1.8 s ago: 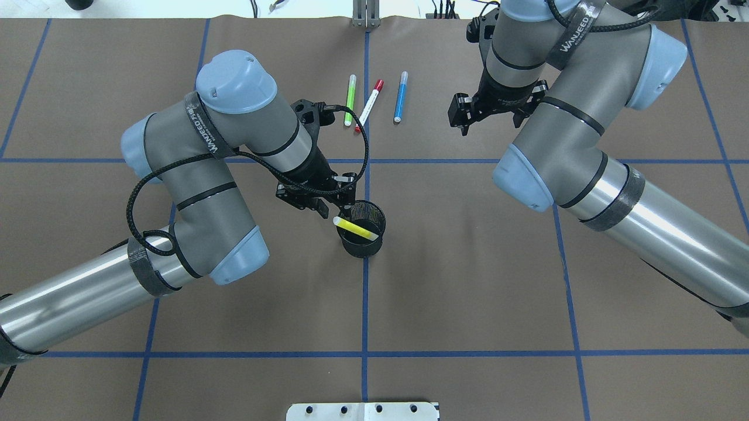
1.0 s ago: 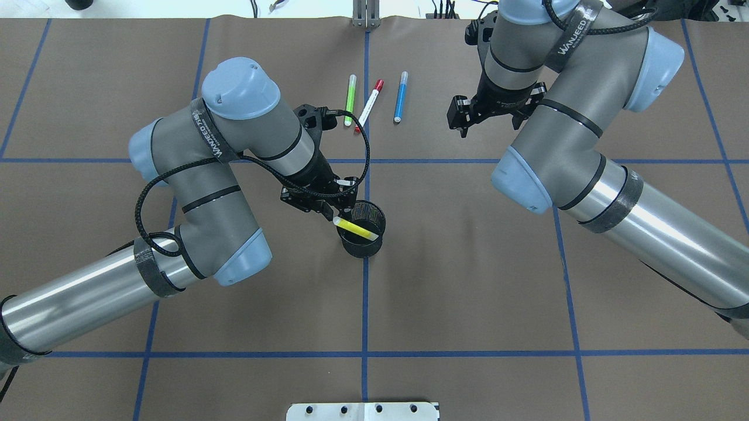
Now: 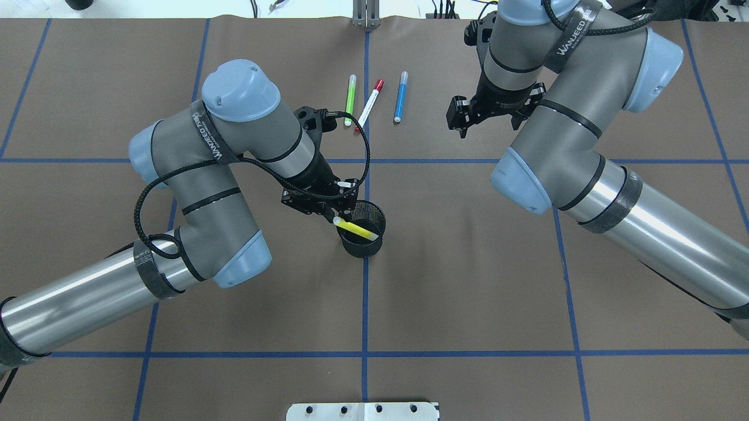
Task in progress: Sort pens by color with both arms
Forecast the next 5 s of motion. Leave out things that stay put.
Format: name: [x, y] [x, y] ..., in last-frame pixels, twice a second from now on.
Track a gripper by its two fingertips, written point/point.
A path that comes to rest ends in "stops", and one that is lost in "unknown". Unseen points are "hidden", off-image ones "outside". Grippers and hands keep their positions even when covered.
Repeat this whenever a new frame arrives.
yellow marker: [356, 228] [356, 228] [356, 230] [357, 232] [355, 231] [360, 223] [343, 177] [329, 123] [317, 72] [306, 59] [313, 83]
robot's left gripper: [333, 218]/[348, 217] [334, 220]/[347, 219] [335, 223]/[347, 222] [338, 223]/[348, 223] [341, 223]/[350, 222] [344, 215]/[353, 214] [325, 168]/[335, 166] [305, 116]/[314, 112] [298, 69]/[306, 65] [293, 60]/[300, 57] [305, 87]/[312, 84]

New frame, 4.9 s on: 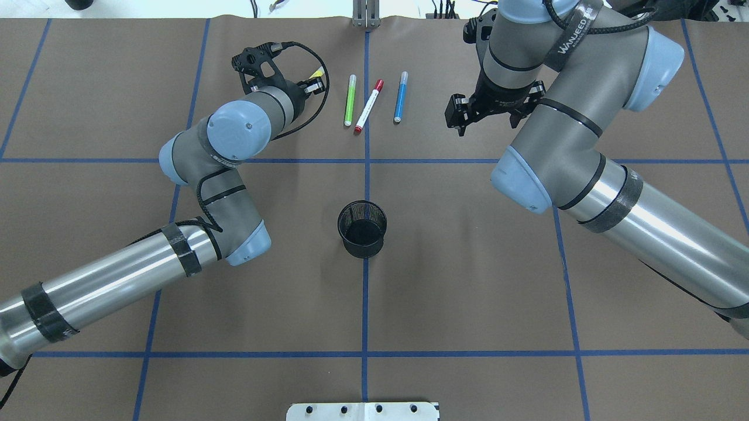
yellow marker: [311, 81] [323, 99] stops
robot's left gripper: [303, 85]/[310, 82] [305, 91]/[321, 86] [297, 92]/[334, 83] [265, 92]/[308, 92] [157, 72]/[208, 87] outside/[38, 72] outside outside outside outside outside
robot's right gripper: [461, 132]/[509, 125] [462, 133]/[510, 125] [463, 131]/[511, 124] [478, 123]/[526, 115] [565, 118]/[612, 109] [710, 127]/outside outside outside outside outside outside

